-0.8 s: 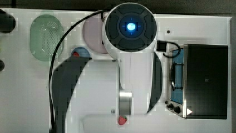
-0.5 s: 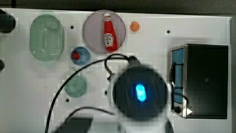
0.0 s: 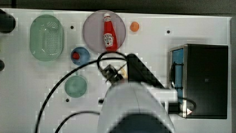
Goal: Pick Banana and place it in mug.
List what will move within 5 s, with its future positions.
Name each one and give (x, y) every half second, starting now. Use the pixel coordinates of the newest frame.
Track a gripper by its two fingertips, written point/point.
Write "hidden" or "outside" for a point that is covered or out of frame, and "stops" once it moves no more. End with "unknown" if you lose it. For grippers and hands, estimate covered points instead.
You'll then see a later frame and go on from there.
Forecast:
yellow peeled banana: (123, 76) (123, 76) (123, 76) (123, 76) hidden (122, 75) (123, 76) hidden hidden hidden (64, 89)
gripper: (134, 97)/(115, 75) (131, 94)/(118, 80) (133, 93)/(119, 84) (135, 81)/(120, 75) (131, 86)/(118, 83) (126, 79)/(120, 77) (129, 84)/(123, 82) (131, 83)/(124, 81) (123, 83)/(114, 80) (84, 93)/(76, 90) (59, 95)/(52, 92)

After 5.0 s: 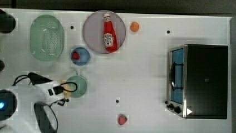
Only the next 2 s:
yellow peeled banana: (64, 89) hidden hidden (78, 87) hidden
gripper: (61, 97)/(54, 94) (76, 99)/(68, 94) (78, 91)/(64, 81) (76, 89)/(59, 76) (106, 81)/(89, 62)

